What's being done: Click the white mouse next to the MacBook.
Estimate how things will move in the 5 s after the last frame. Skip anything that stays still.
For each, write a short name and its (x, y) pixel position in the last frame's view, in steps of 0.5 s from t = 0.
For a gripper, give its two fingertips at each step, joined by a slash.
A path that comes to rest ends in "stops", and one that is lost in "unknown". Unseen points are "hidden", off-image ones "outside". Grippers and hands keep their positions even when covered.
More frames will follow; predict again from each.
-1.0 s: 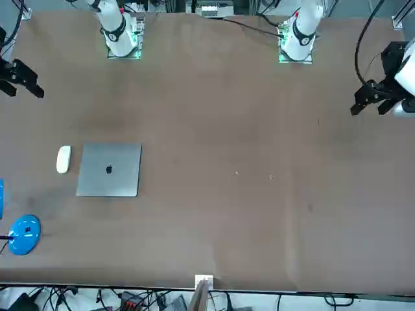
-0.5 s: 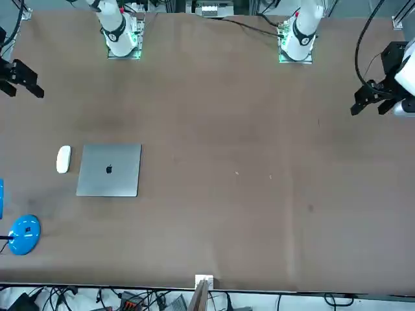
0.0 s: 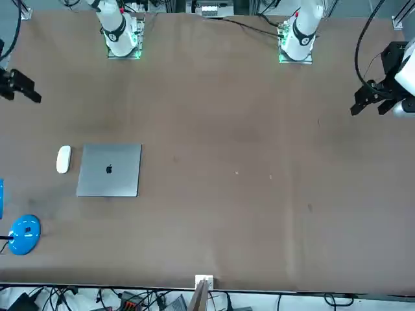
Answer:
left gripper: (39, 102)/(11, 99) (32, 121)/(6, 120) (37, 134)/(24, 133) (49, 138)/(42, 138) (60, 142)/(56, 142) (66, 147)/(63, 148) (70, 150)/(66, 150) (72, 151)/(68, 151) (72, 151)/(69, 151) (68, 151)/(61, 151) (60, 150)/(47, 150)

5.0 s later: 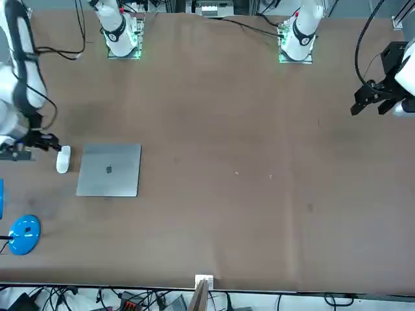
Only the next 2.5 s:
left gripper: (60, 150)/(47, 150) (43, 141)/(19, 141) (38, 128)/(11, 128) (44, 118)/(17, 119) (51, 109)/(23, 110) (54, 104)/(26, 105)

